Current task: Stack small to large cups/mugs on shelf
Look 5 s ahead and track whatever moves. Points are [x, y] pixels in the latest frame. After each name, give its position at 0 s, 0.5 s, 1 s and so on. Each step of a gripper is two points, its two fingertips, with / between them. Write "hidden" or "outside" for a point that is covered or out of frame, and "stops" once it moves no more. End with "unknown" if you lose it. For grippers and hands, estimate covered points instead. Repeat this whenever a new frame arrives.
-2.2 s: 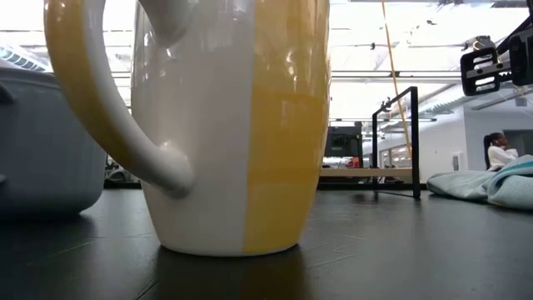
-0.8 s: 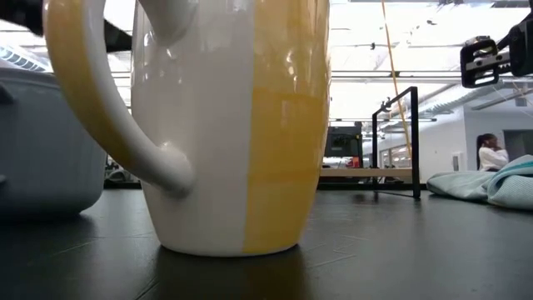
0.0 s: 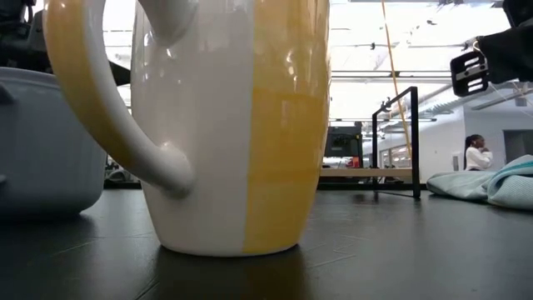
left gripper: [145, 77]/[127, 78] [145, 80]/[127, 82] [145, 80]/[127, 82] [145, 81]/[127, 82] [143, 88]/[126, 89] [141, 93]/[124, 92] [140, 90]/[123, 90] [140, 90]/[123, 90] [140, 90]/[122, 90] [132, 88]/[110, 89] [111, 85]/[82, 89]
right gripper: [463, 87]/[508, 78] [461, 88]/[506, 79] [456, 92]/[500, 82] [445, 70]/[490, 57] [438, 67]/[483, 52] [435, 65]/[481, 50] [436, 57]/[483, 45] [426, 42]/[472, 29] [408, 30]/[453, 12] [405, 34]/[450, 14] [405, 36]/[450, 16]

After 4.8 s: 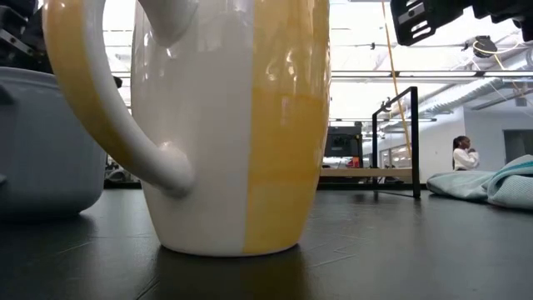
gray mug: [33, 143] [33, 143] [33, 143] [33, 143] [33, 143] [33, 143] [33, 143] [33, 143] [33, 143] [28, 121] [37, 108]
left gripper: [122, 83]/[96, 87] [96, 88]/[62, 93] [83, 96]/[46, 100] [83, 98]/[46, 102] [89, 89]/[51, 92] [106, 74]/[65, 75] [102, 87]/[65, 90] [96, 99]/[64, 102] [87, 103]/[72, 105] [84, 85]/[72, 86] [93, 71]/[81, 72]
right gripper: [405, 34]/[450, 14] [406, 40]/[451, 20] [415, 50]/[463, 37] [445, 73]/[490, 63] [446, 72]/[491, 62] [446, 77]/[491, 65] stops

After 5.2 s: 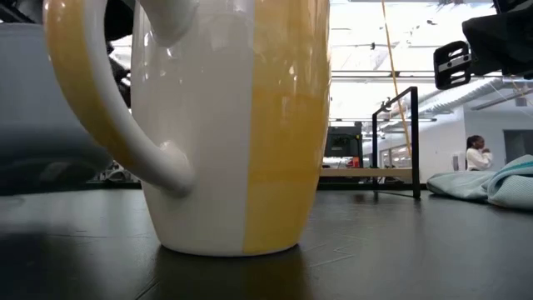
gray mug: [43, 107] [110, 44] [148, 40] [162, 48] [165, 53] hidden hidden hidden hidden hidden hidden
left gripper: [98, 68]/[87, 70] [135, 14]/[124, 15] [157, 11]/[147, 13] [156, 24]/[146, 25] [160, 35]/[150, 37] [197, 35]/[187, 37] [227, 22]/[217, 23] [247, 24]/[237, 26] [261, 33]/[251, 35] [269, 47]/[259, 48] [276, 60]/[266, 62]

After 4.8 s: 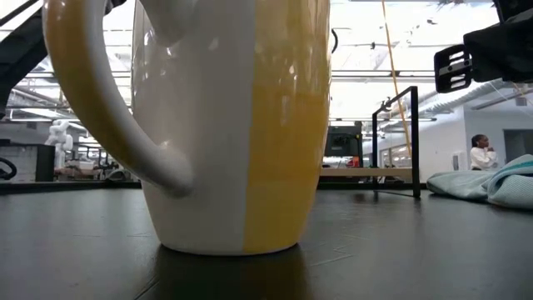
left gripper: [275, 57]/[265, 58] [277, 65]/[267, 66] [278, 67]/[268, 68] [278, 67]/[267, 68] [279, 67]/[265, 69] [287, 69]/[261, 71] [294, 70]/[258, 72] [298, 61]/[257, 63] [295, 44]/[253, 46] outside outside

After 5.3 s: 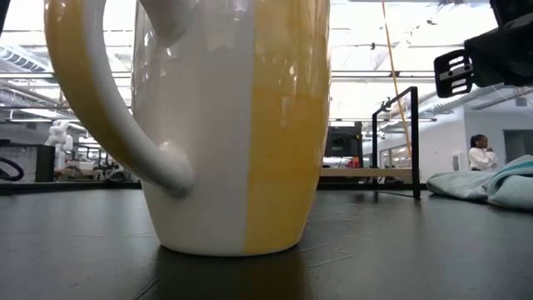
left gripper: outside outside outside [188, 43]/[160, 45] [156, 59]/[133, 60] [145, 79]/[126, 79] [144, 80]/[126, 81] [143, 82]/[125, 83] stops
right gripper: [446, 87]/[491, 77] [446, 87]/[491, 77] [446, 86]/[491, 76] [446, 84]/[491, 73] [446, 83]/[491, 72] [445, 78]/[491, 69] [445, 76]/[491, 67] [445, 73]/[491, 66] [445, 73]/[491, 65] [435, 55]/[481, 45] [405, 27]/[448, 8]

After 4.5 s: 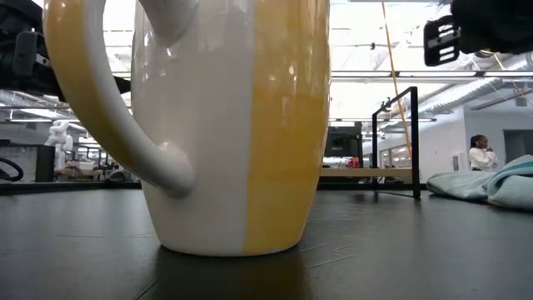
left gripper: [143, 86]/[125, 87] [143, 86]/[125, 87] [143, 87]/[125, 88] [143, 87]/[125, 88] [143, 88]/[125, 88] [143, 89]/[125, 89] [143, 89]/[125, 89] [143, 89]/[125, 89] [137, 87]/[121, 88] [133, 85]/[116, 86] [128, 83]/[111, 85]
right gripper: [435, 55]/[481, 45] [405, 27]/[448, 8] [378, 25]/[420, 5] [361, 23]/[402, 4] [343, 21]/[384, 4] [325, 19]/[361, 3] [306, 17]/[335, 2] [291, 13]/[323, 3] outside outside outside

